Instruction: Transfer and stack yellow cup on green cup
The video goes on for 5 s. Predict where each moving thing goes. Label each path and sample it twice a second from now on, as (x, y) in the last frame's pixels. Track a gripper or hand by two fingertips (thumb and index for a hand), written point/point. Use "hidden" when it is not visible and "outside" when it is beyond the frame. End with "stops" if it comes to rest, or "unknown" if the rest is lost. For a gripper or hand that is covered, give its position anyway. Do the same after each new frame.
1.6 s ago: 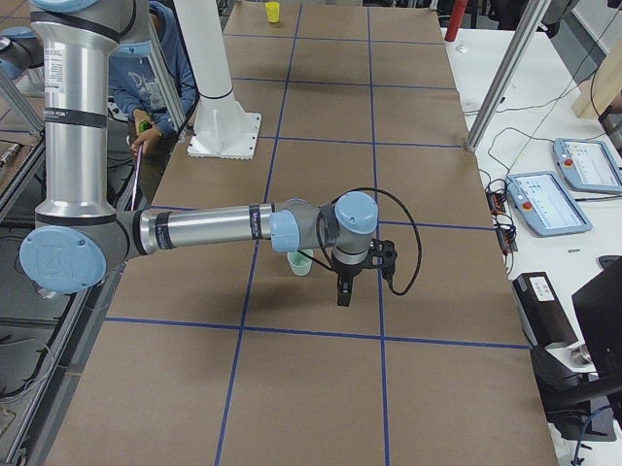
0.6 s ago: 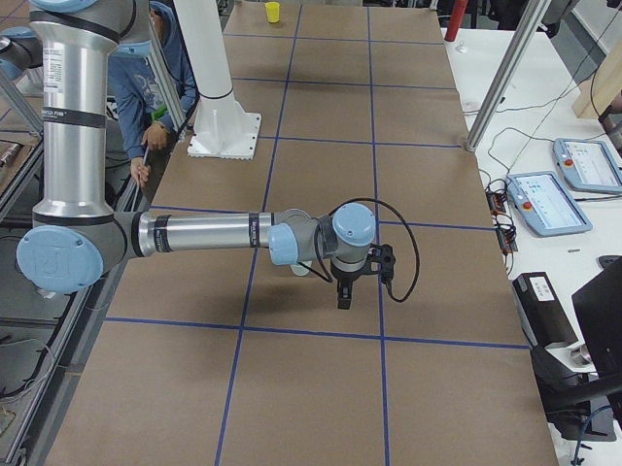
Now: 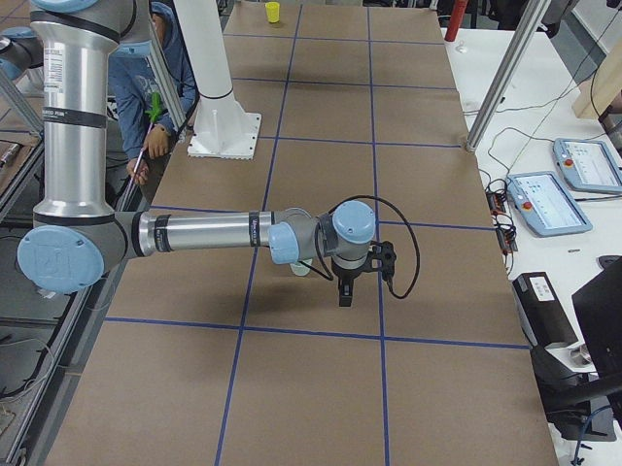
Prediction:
human hand on the right: (148, 141)/(151, 156) (155, 140)/(158, 153) (163, 139)/(165, 150) stops
robot's left gripper: (314, 20)/(314, 25) (311, 21)/(312, 26) (299, 23)/(301, 29) (275, 21)/(276, 29) (256, 24)/(258, 31) (260, 23)/(263, 30) (276, 23)/(283, 29) (280, 23)/(291, 27) (291, 32)/(304, 36) (290, 38)/(304, 42) (277, 38)/(292, 41)

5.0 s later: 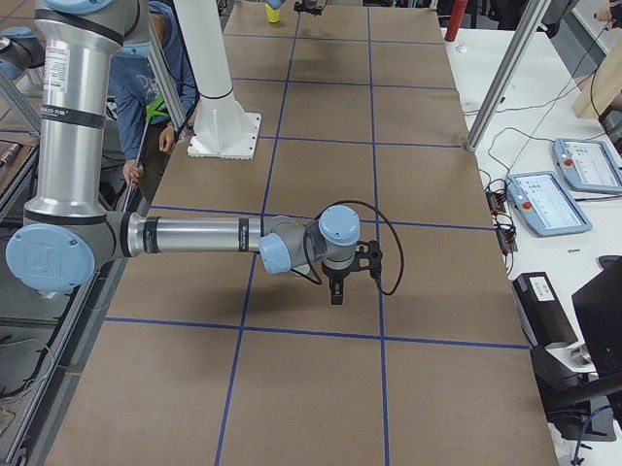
robot's left gripper: (277, 38)/(292, 41) (266, 35)/(280, 35) (255, 40)/(270, 39) (251, 40)/(265, 38) (246, 42)/(260, 40) (239, 44)/(253, 43) (238, 38)/(252, 37) (239, 39)/(250, 38) (241, 25)/(251, 26) (253, 10)/(263, 12) (262, 11)/(272, 16)

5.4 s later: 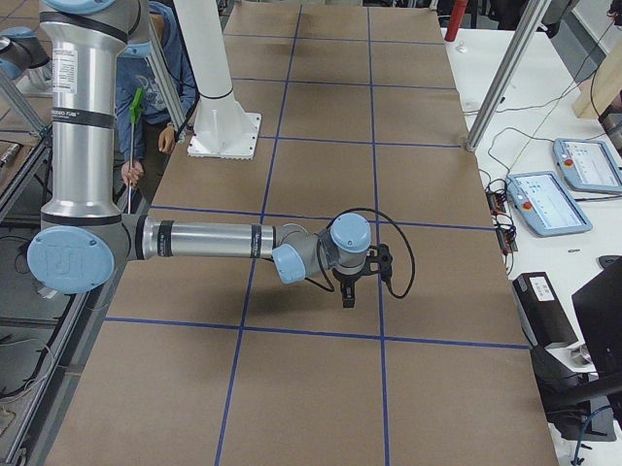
yellow cup: hidden hidden hidden hidden hidden hidden (391, 70) (382, 93) hidden hidden hidden
robot's left gripper: (266, 13)/(276, 17) (271, 22)/(281, 24) (273, 24)/(283, 27) (297, 25)/(306, 28) (329, 30)/(338, 35) (368, 54)/(374, 59) (377, 88)/(378, 95) (374, 107)/(368, 113) (362, 120)/(351, 124) (362, 119)/(349, 123) (354, 121)/(340, 125)
robot's right gripper: (344, 270)/(347, 300) (348, 270)/(350, 300) (347, 269)/(350, 299) (345, 268)/(348, 298) (351, 261)/(355, 290) (358, 242)/(364, 271) (365, 216)/(374, 244) (379, 184)/(392, 207) (387, 142)/(396, 165) (373, 115)/(378, 138) (360, 106)/(363, 130)

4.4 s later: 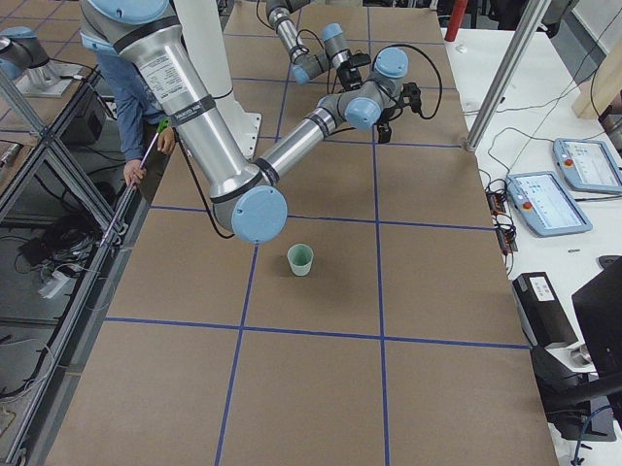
yellow cup: hidden hidden hidden (341, 117) (339, 117) (337, 117) (335, 117) (334, 117) (334, 120) (333, 124) (336, 154)
robot's left gripper: (362, 120)/(349, 124) (356, 120)/(342, 124) (345, 124)/(331, 127) (340, 126)/(325, 129) (338, 126)/(323, 129) (339, 125)/(324, 128) (338, 126)/(323, 129) (338, 126)/(323, 130) (338, 126)/(321, 129) (339, 125)/(318, 129) (342, 122)/(321, 127)
robot's right gripper: (375, 118)/(381, 141) (361, 107)/(365, 130) (353, 104)/(355, 128) (345, 105)/(348, 128) (340, 107)/(343, 129) (339, 112)/(341, 130) (337, 115)/(339, 126) (337, 116)/(339, 125) (337, 122)/(338, 125) (337, 128)/(338, 129) (344, 140)/(344, 141)

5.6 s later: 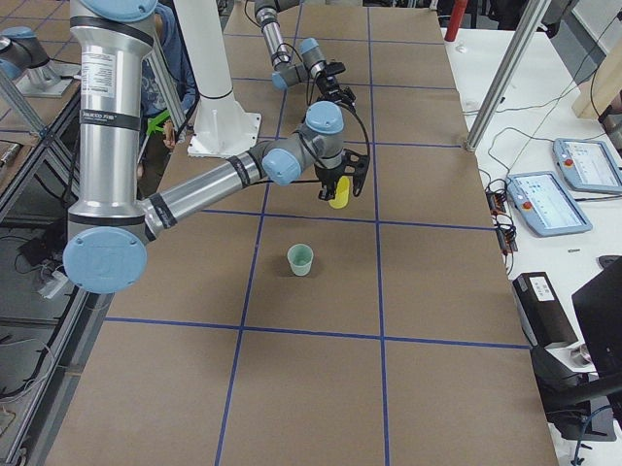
yellow cup: (339, 192) (319, 223) (309, 237) (305, 247) (302, 255) stops
human hand on the left: outside (140, 173)/(135, 185) (141, 172)/(137, 184) (141, 171)/(137, 183) (141, 171)/(137, 183) (141, 170)/(138, 183) (142, 170)/(138, 183) (142, 169)/(138, 181) (141, 165)/(140, 179) (141, 161)/(143, 175) (140, 156)/(147, 172)
human hand on the right: (165, 136)/(168, 148) (158, 134)/(161, 145) (160, 135)/(163, 145) (156, 136)/(158, 146) (149, 137)/(151, 146) (145, 138)/(148, 148) (140, 139)/(145, 150) (138, 141)/(144, 152) (137, 141)/(142, 152) (134, 140)/(139, 152) (132, 139)/(136, 151)
robot's left gripper: (342, 123)/(326, 129) (348, 120)/(335, 127) (349, 122)/(336, 128) (349, 122)/(336, 128) (348, 122)/(336, 129) (348, 123)/(336, 129) (348, 123)/(336, 129) (348, 123)/(336, 129) (349, 123)/(337, 129) (368, 112)/(360, 123) (383, 80)/(380, 90)
robot's right gripper: (332, 195)/(332, 196) (311, 228)/(310, 229) (301, 241)/(301, 242) (294, 245)/(293, 246) (294, 253)/(293, 254) (299, 253)/(298, 255) (300, 254)/(299, 255) (299, 254)/(298, 256) (305, 240)/(294, 262) (323, 242)/(310, 269) (340, 243)/(329, 271)

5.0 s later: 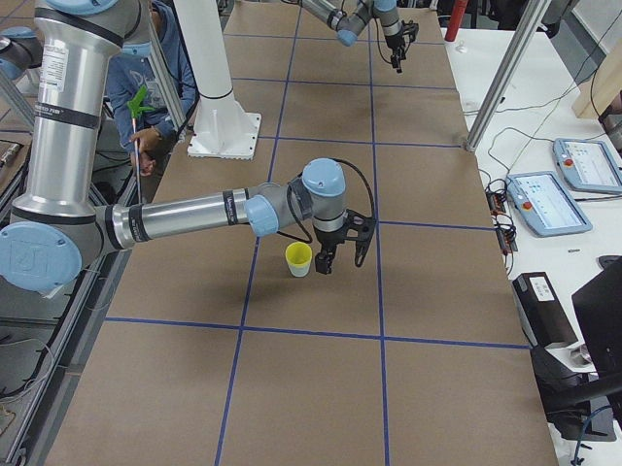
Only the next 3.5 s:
human hand on the right: (132, 139)/(136, 151) (133, 141)/(137, 153) (132, 144)/(138, 155) (135, 144)/(140, 157) (137, 145)/(141, 158) (139, 146)/(143, 159) stops
robot's left gripper: (383, 80)/(380, 90) (373, 41)/(372, 49) (351, 21)/(350, 28) (329, 14)/(328, 22) (321, 15)/(320, 22) stops
robot's right gripper: (340, 243)/(329, 271) (353, 254)/(346, 283) (354, 259)/(350, 289) (352, 261)/(350, 292) (350, 263)/(348, 293) (343, 270)/(342, 301) (338, 276)/(337, 307) (337, 278)/(334, 309)

